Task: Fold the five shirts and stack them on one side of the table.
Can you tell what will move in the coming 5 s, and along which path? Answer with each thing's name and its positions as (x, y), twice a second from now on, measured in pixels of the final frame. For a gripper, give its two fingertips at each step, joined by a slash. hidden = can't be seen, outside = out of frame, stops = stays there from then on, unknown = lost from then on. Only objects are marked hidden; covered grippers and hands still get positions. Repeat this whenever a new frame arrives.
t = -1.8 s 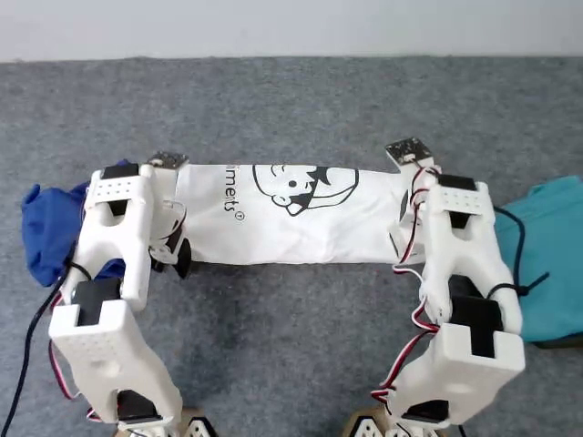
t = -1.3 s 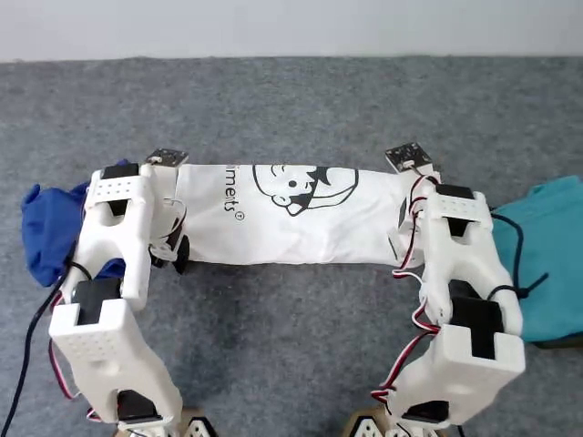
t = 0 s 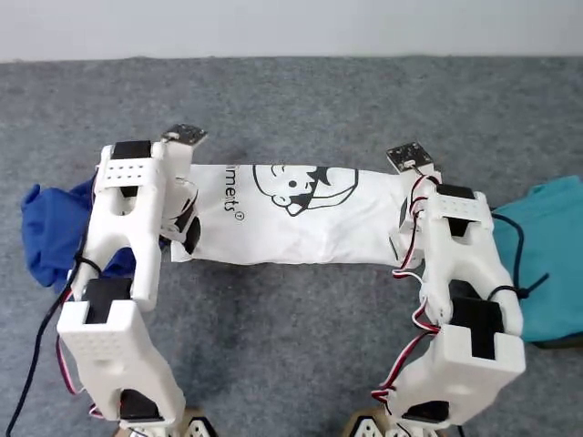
white printed shirt: (302, 215) (302, 215) (301, 216) (301, 224) (304, 240) (308, 257) (313, 274) stops
left gripper: (190, 254)/(162, 249) (187, 257)/(166, 252) (183, 260)/(169, 256) (179, 271)/(169, 267) (178, 285)/(167, 280) (179, 298)/(167, 292) (181, 311)/(166, 304) (187, 312)/(166, 301) (186, 296)/(157, 280) (175, 266)/(143, 251) (181, 261)/(147, 245)
right gripper: (409, 262)/(425, 258) (411, 263)/(425, 258) (413, 264)/(425, 259) (413, 275)/(424, 271) (416, 297)/(427, 294) (422, 320)/(433, 317) (428, 342)/(440, 341) (436, 337)/(456, 338) (439, 333)/(460, 335) stops

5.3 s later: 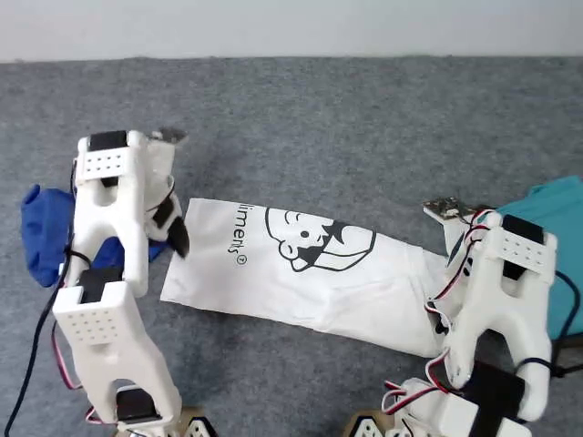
white printed shirt: (312, 274) (312, 274) (312, 274) (312, 274) (307, 272) (306, 270) (333, 278) (355, 281) (360, 281) (366, 280) (370, 280)
left gripper: (184, 258)/(148, 242) (190, 260)/(155, 244) (198, 262)/(162, 247) (198, 260)/(171, 248) (190, 250)/(178, 244) (206, 245)/(195, 239) (290, 268)/(283, 261) (346, 270)/(339, 263) (371, 278)/(365, 271) (397, 286)/(390, 278) (417, 298)/(403, 280)
right gripper: (439, 333)/(460, 335) (437, 337)/(456, 338) (435, 340)/(454, 340) (435, 340)/(454, 340) (435, 340)/(454, 340) (435, 340)/(454, 340) (442, 339)/(461, 341) (468, 339)/(491, 345) (469, 340)/(492, 347) stops

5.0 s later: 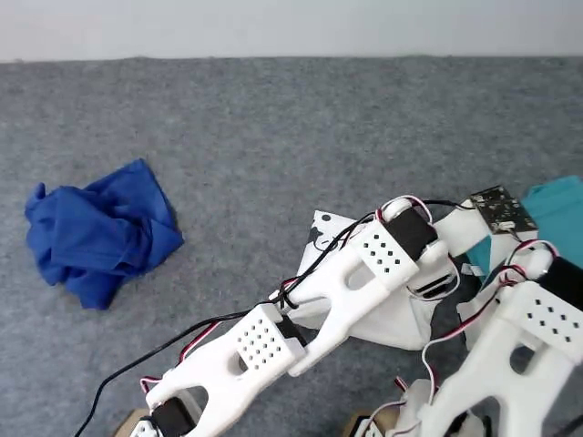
left gripper: (417, 298)/(403, 280) (419, 259)/(402, 237) (254, 139)/(228, 139) (198, 192)/(167, 187) (199, 202)/(166, 195) (199, 202)/(166, 195) (199, 202)/(166, 195) (199, 202)/(166, 195) (199, 207)/(166, 199) (200, 216)/(168, 208) (200, 217)/(168, 208)
right gripper: (470, 342)/(494, 351) (475, 338)/(498, 344) (418, 310)/(444, 303) (362, 261)/(388, 252) (332, 259)/(355, 247) (350, 288)/(372, 278) (373, 295)/(396, 286) (397, 303)/(421, 294) (370, 283)/(394, 274) (358, 285)/(380, 274) (367, 302)/(387, 290)

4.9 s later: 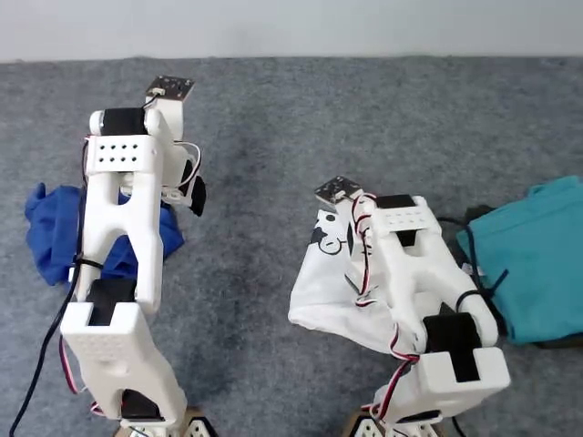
white printed shirt: (373, 284) (373, 288) (376, 296) (377, 298) (377, 300) (377, 300) (379, 302) (383, 295) (384, 286) (383, 280) (382, 277)
left gripper: (200, 217)/(168, 208) (200, 217)/(168, 208) (200, 217)/(168, 208) (200, 217)/(168, 208) (200, 217)/(168, 209) (200, 220)/(168, 211) (200, 227)/(168, 217) stops
right gripper: (366, 301)/(386, 290) (368, 303)/(389, 292) (398, 310)/(421, 303) (401, 324)/(424, 318) (408, 323)/(431, 318) (411, 299)/(435, 294) (416, 289)/(439, 287) (423, 283)/(445, 282) (424, 276)/(445, 274) (419, 271)/(442, 267) (413, 284)/(436, 279)

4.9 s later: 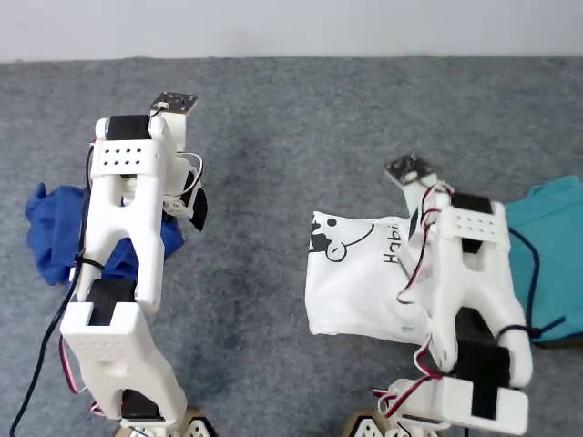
white printed shirt: (383, 278) (381, 273) (380, 270) (386, 246) (420, 219) (474, 236) (527, 253) (553, 262) (553, 267) stops
left gripper: (200, 231)/(169, 221) (200, 231)/(169, 221) (200, 231)/(169, 221) (200, 231)/(169, 221) (200, 231)/(169, 221) (200, 232)/(169, 222) (200, 232)/(169, 222) (200, 237)/(169, 227) (200, 239)/(169, 229) (205, 240)/(174, 230) (210, 240)/(179, 231)
right gripper: (415, 282)/(438, 278) (405, 292)/(426, 287) (400, 296)/(417, 290) (412, 271)/(423, 267) (445, 249)/(455, 246) (492, 270)/(502, 271) (540, 292)/(549, 295) (562, 306)/(570, 310) (562, 317)/(576, 327) (560, 319)/(578, 333) (558, 311)/(578, 325)

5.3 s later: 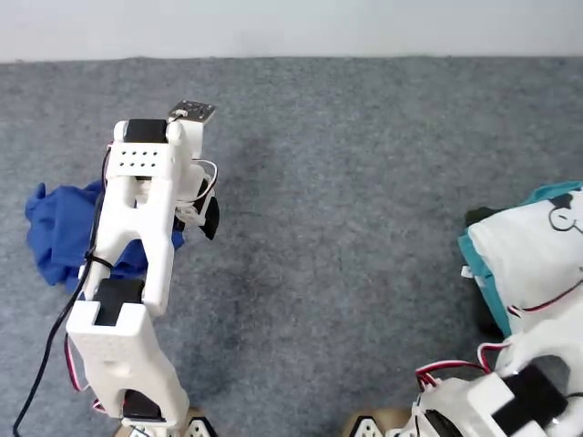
left gripper: (210, 240)/(179, 231) (210, 240)/(179, 231) (210, 240)/(179, 231) (210, 240)/(179, 231) (210, 240)/(179, 231) (210, 240)/(179, 231) (210, 240)/(179, 231) (203, 239)/(171, 231) (165, 229)/(134, 227) (126, 220)/(96, 224) (76, 212)/(48, 222)
right gripper: (558, 303)/(578, 316) (537, 301)/(560, 313) (470, 250)/(496, 255) (476, 264)/(502, 271) (478, 278)/(505, 286) (475, 290)/(500, 298) (494, 299)/(518, 311) (515, 298)/(537, 313) (513, 303)/(535, 319) (510, 308)/(532, 324) (509, 310)/(531, 327)

